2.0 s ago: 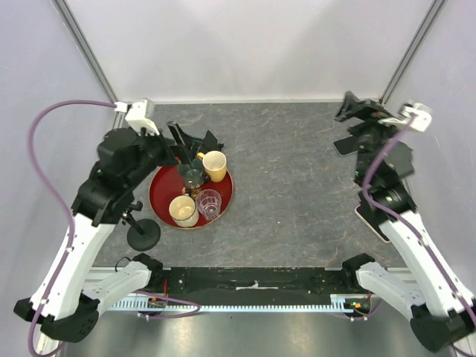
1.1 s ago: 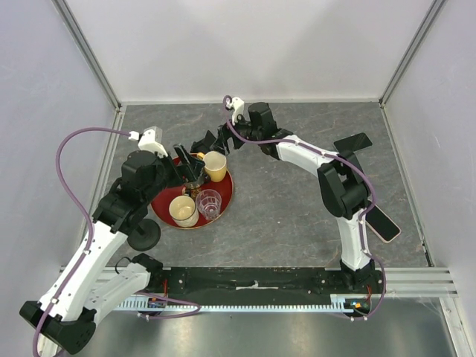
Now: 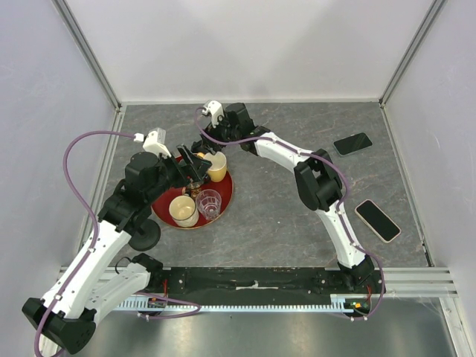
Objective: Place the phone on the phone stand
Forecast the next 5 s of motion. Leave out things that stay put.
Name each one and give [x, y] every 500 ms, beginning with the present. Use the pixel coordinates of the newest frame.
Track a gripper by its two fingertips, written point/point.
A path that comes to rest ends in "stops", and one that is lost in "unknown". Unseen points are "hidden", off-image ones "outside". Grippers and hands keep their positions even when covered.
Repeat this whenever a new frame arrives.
black folding phone stand: [208, 144] [208, 144] [213, 141] [229, 132] [268, 130] [270, 129] [265, 139] [269, 143] [270, 143] [279, 137] [306, 119]
robot's left gripper: [190, 167]/[209, 162] [200, 159]/[216, 153] [218, 120]/[230, 116] [214, 100]/[227, 99] [214, 100]/[229, 100] [220, 102]/[238, 103] [231, 105]/[248, 111] [236, 108]/[252, 115] [238, 108]/[253, 115] [241, 108]/[255, 115] [243, 109]/[256, 115]
robot's right gripper: [203, 147]/[214, 132] [203, 143]/[210, 134] [216, 127]/[216, 127] [231, 122]/[231, 122] [277, 124]/[278, 124] [252, 129]/[276, 127] [273, 138]/[292, 130] [266, 139]/[283, 128] [262, 142]/[277, 132] [272, 135]/[287, 129] [305, 111]/[323, 112]

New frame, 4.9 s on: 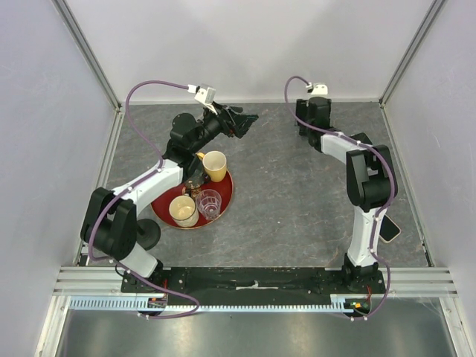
black folding phone stand: [306, 119] [310, 116] [314, 119] [314, 119] [322, 118] [331, 119] [328, 117] [325, 116] [314, 117] [300, 119] [300, 119]
robot's left gripper: [242, 108]/[256, 114] [246, 109]/[259, 115] [252, 112]/[262, 117] [251, 109]/[261, 115] stops
robot's right gripper: [301, 115]/[319, 114] [304, 107]/[321, 107] [308, 112]/[324, 112] [304, 113]/[325, 114] [333, 106]/[352, 118] [323, 102]/[343, 112] [324, 110]/[340, 115] [315, 116]/[323, 115] [301, 117]/[302, 117] [277, 127]/[290, 120] [294, 118]/[315, 115]

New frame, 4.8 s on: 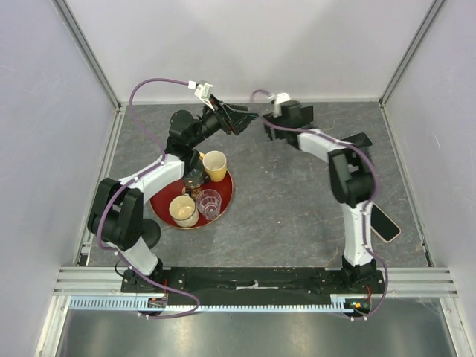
robot's right gripper: [270, 132]/[289, 126] [302, 107]/[322, 105] [295, 116]/[313, 113] [288, 115]/[304, 112] [297, 110]/[313, 112] [302, 114]/[323, 117] [335, 99]/[354, 112] [358, 125]/[369, 143] [350, 131]/[361, 148] [349, 131]/[360, 149] [348, 136]/[359, 153]

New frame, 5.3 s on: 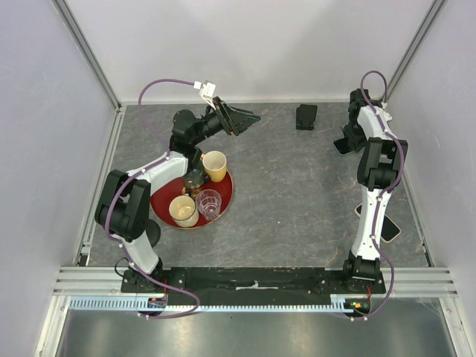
black phone with dark rim: [352, 143] [350, 142] [343, 144] [312, 127] [265, 126] [260, 130] [249, 135] [233, 130] [233, 119] [232, 109] [238, 102]
robot's left gripper: [253, 112]/[259, 116] [253, 112]/[260, 115] [254, 113]/[260, 116] [256, 111]/[264, 111] [246, 113]/[252, 112] [258, 118]/[262, 119] [239, 127]/[239, 127] [223, 124]/[223, 124] [224, 108]/[224, 107] [222, 107]/[222, 107] [222, 93]/[222, 93]
robot's right gripper: [348, 139]/[357, 151] [346, 138]/[356, 150] [337, 139]/[351, 150] [299, 120]/[318, 121] [262, 136]/[277, 125] [256, 137]/[270, 125] [244, 129]/[262, 116] [240, 109]/[251, 108] [242, 108]/[251, 107] [242, 109]/[250, 108] [243, 112]/[248, 111]

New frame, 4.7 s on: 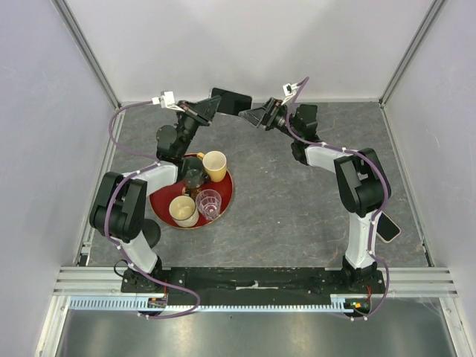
black phone with dark rim: [231, 102] [244, 102] [269, 101] [268, 118] [263, 132] [261, 135] [268, 137] [258, 127] [246, 115] stops
robot's left gripper: [219, 96]/[219, 95] [230, 96]/[231, 96] [239, 108]/[246, 105] [240, 94]/[251, 100] [259, 123]/[259, 134] [260, 131]/[258, 136] [265, 134]/[265, 134] [250, 124]/[250, 124] [245, 114]/[245, 114] [245, 113]/[245, 113] [251, 116]/[251, 116]
robot's right gripper: [241, 114]/[250, 115] [249, 111]/[250, 111] [278, 109]/[278, 109] [284, 120]/[285, 120] [273, 134]/[274, 133] [274, 135]/[274, 134] [268, 122]/[280, 113] [259, 104]/[275, 108] [245, 104]/[260, 109] [242, 102]/[257, 108] [241, 106]/[258, 112]

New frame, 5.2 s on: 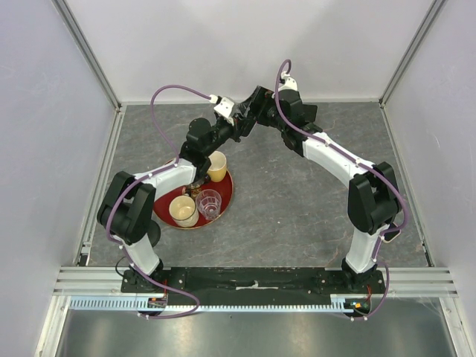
black phone with dark rim: [250, 116] [251, 117] [274, 112] hidden hidden hidden hidden hidden hidden hidden [306, 112]
robot's left gripper: [251, 115]/[251, 115] [251, 117]/[251, 117] [241, 98]/[254, 107] [244, 101]/[255, 109] [249, 105]/[259, 113] [250, 103]/[260, 112] [250, 104]/[260, 112] [250, 104]/[260, 112] [250, 104]/[260, 112] [251, 104]/[261, 112] [240, 108]/[249, 110]
robot's right gripper: [240, 106]/[259, 112] [243, 107]/[259, 113] [284, 102]/[304, 103] [299, 105]/[319, 105] [301, 102]/[319, 103] [301, 101]/[319, 102] [303, 102]/[321, 104] [304, 102]/[322, 105] [304, 102]/[322, 105] [301, 105]/[322, 108] [305, 91]/[328, 94]

